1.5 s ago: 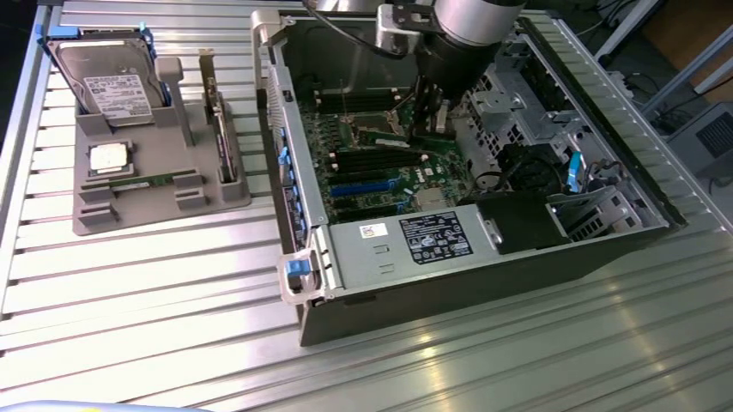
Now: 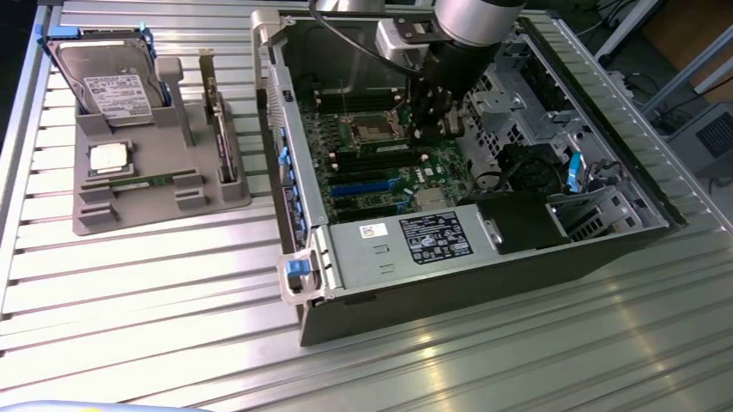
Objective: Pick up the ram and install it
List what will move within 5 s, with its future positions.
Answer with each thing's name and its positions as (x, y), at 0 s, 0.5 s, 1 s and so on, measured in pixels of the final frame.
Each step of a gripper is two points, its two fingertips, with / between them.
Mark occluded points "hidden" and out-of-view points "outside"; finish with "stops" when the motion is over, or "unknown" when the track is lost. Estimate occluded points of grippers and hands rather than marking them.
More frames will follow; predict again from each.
green RAM stick: (404, 145) (402, 144) (400, 143) (398, 143) (395, 146) (392, 149) (389, 151) (387, 152) stops
black robot gripper: (410, 144)/(409, 140) (408, 143)/(406, 138) (405, 142)/(404, 137) (403, 141)/(401, 137) (400, 145)/(399, 140) (398, 148)/(397, 143) (396, 150)/(395, 145) (394, 150)/(393, 146) stops

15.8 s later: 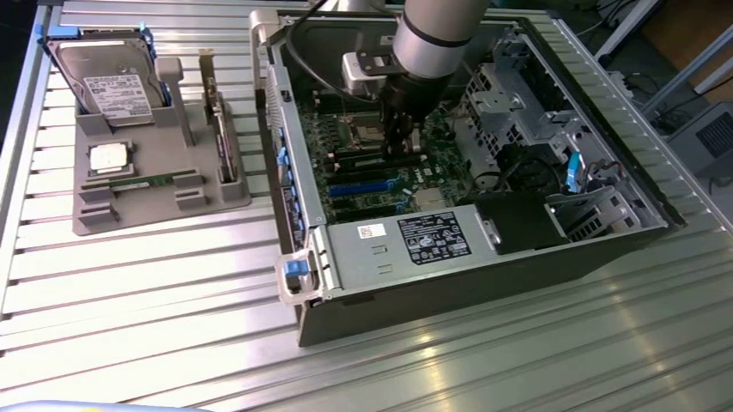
black robot gripper: (384, 158)/(383, 153) (384, 158)/(383, 153) (383, 156)/(382, 152) (383, 153)/(381, 149) (398, 149)/(397, 145) (413, 145)/(412, 141) (428, 141)/(427, 136) (444, 137)/(442, 132) (458, 132)/(457, 127) (445, 133)/(444, 129) (432, 138)/(431, 134)

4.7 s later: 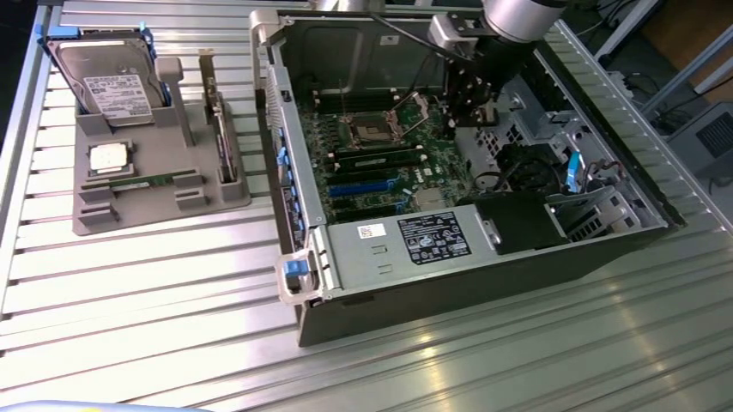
black robot gripper: (440, 134)/(439, 129) (428, 141)/(426, 136) (420, 146)/(419, 141) (420, 146)/(419, 142) (420, 147)/(419, 143) (419, 148)/(418, 144) (416, 149)/(415, 144) (413, 150)/(412, 145) (399, 152)/(398, 148) (376, 156)/(375, 151) (354, 160)/(353, 155)

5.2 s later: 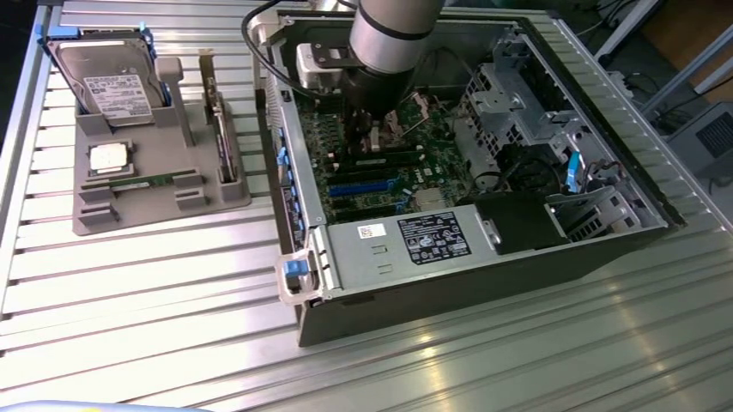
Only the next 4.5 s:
black robot gripper: (345, 161)/(344, 157) (344, 163)/(343, 159) (344, 165)/(342, 160) (344, 161)/(343, 157) (353, 158)/(352, 153) (373, 155)/(372, 150) (394, 152)/(393, 147) (414, 149)/(413, 144) (430, 146)/(429, 142) (441, 144)/(440, 140)

